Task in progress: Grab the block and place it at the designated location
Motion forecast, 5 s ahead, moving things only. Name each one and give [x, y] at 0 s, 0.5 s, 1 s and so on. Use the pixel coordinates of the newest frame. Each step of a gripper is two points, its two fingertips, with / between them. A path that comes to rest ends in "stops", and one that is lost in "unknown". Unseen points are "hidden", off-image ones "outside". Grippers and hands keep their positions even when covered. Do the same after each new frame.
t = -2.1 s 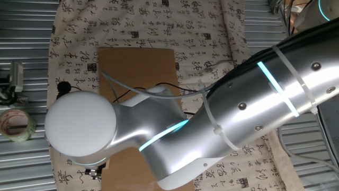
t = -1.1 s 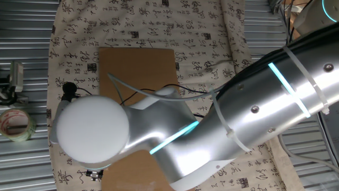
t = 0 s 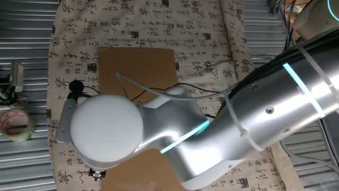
wooden block: hidden [97, 156] [101, 157] [105, 157] [108, 154] [113, 150] [116, 146] [119, 143] [121, 140] [124, 135] [127, 129]
gripper: [99, 166]/[103, 147] [100, 165]/[103, 146] [103, 166]/[107, 147] [107, 167]/[111, 148] [111, 162]/[114, 143] [114, 159]/[116, 140] [118, 155]/[119, 137] [121, 151]/[122, 133] [122, 148]/[123, 130] [125, 143]/[125, 125] [128, 138]/[127, 120]

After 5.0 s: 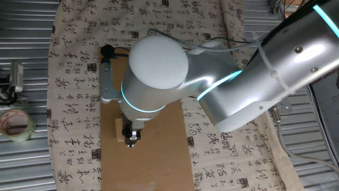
wooden block: [127, 129] [128, 128] [130, 124] [132, 122] [134, 120] [136, 118] [137, 115] [138, 112] [139, 110] [141, 107] [142, 105]
gripper: [128, 138]/[127, 120] [129, 135]/[128, 117] [132, 132]/[131, 114] [134, 131]/[132, 114] [136, 128]/[134, 111] [137, 125]/[135, 108] [138, 122]/[136, 106] [138, 121]/[136, 105] [141, 116]/[140, 100] [142, 114]/[141, 98] [143, 112]/[142, 96]

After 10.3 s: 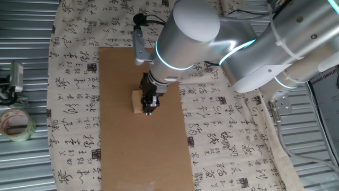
gripper: [143, 109]/[142, 94] [143, 109]/[142, 94] [143, 109]/[142, 94] [143, 109]/[142, 94] [143, 109]/[142, 94] [143, 109]/[142, 94] [143, 109]/[141, 94] [143, 110]/[141, 93] [144, 111]/[141, 91] [144, 113]/[141, 87] [141, 111]/[139, 84]

